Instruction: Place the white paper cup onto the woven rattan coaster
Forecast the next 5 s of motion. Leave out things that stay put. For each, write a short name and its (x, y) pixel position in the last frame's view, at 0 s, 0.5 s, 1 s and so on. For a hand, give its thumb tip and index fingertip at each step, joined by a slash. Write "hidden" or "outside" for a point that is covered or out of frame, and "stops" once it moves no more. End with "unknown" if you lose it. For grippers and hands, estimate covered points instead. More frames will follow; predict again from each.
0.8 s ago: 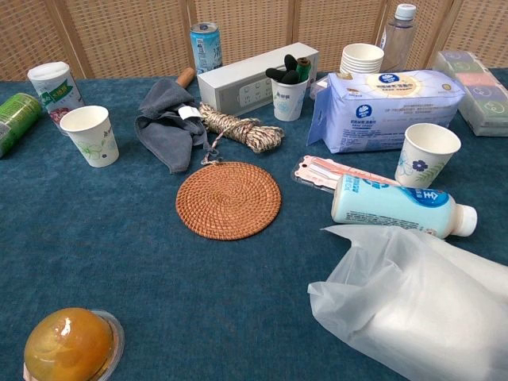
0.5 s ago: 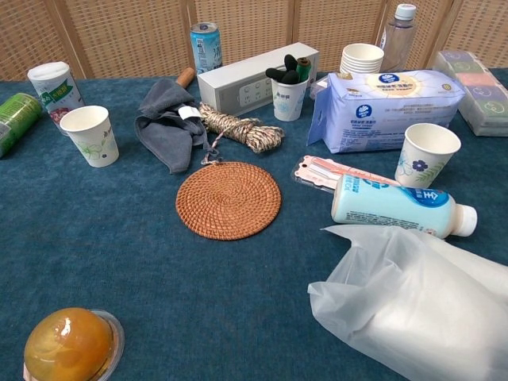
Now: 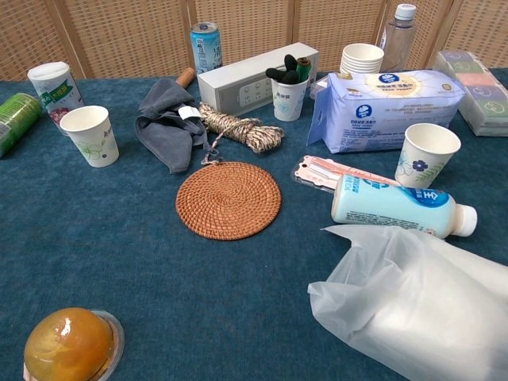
white paper cup with green flower print: (90, 136) (90, 136) (90, 136) (90, 136) (94, 135) (121, 125) (167, 120) (219, 152) (226, 163) (223, 167) (221, 169)
five-fingered robot hand: outside outside (57, 150)/(90, 89) (83, 157)/(113, 100) (94, 151)/(122, 95) (121, 139)/(150, 79) (166, 136)/(197, 70) (216, 167)/(248, 103) (223, 180)/(259, 117) (219, 183)/(258, 121) (211, 187)/(249, 125)

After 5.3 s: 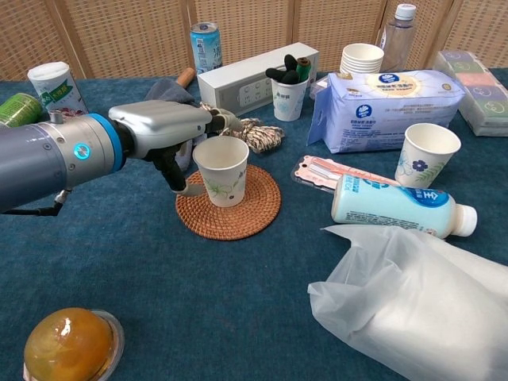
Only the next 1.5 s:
five-fingered robot hand: (204, 190)/(241, 129) (157, 140)/(193, 67) outside outside

